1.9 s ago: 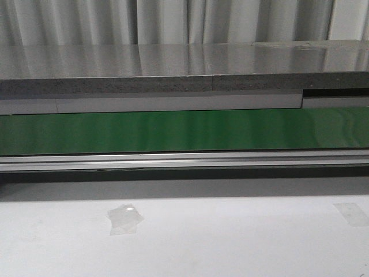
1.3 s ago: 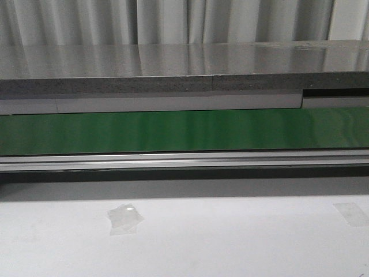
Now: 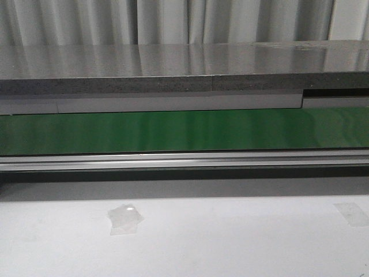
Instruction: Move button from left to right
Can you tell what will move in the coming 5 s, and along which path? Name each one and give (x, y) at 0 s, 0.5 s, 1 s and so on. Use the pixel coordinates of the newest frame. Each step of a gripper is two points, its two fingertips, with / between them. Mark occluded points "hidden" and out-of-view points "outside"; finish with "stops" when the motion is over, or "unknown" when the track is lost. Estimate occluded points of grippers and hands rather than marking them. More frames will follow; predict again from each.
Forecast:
black push button with yellow cap: hidden hidden hidden hidden (1, 122) (20, 123) (47, 123) (73, 123) (99, 122) (125, 121) (150, 121)

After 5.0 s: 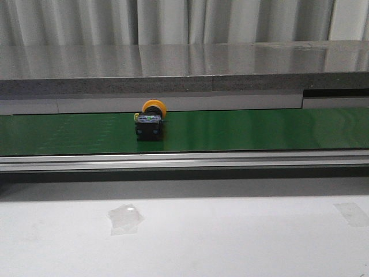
black push button with yellow cap: (150, 121) (171, 120) (192, 120) (216, 119) (240, 119) (264, 118) (284, 118) (297, 119) (311, 88) hidden hidden
robot's right gripper: outside outside outside outside (347, 20)/outside (289, 77)/(322, 78) (276, 98)/(307, 97) (284, 127)/(308, 124) (309, 86)/(331, 82) outside outside

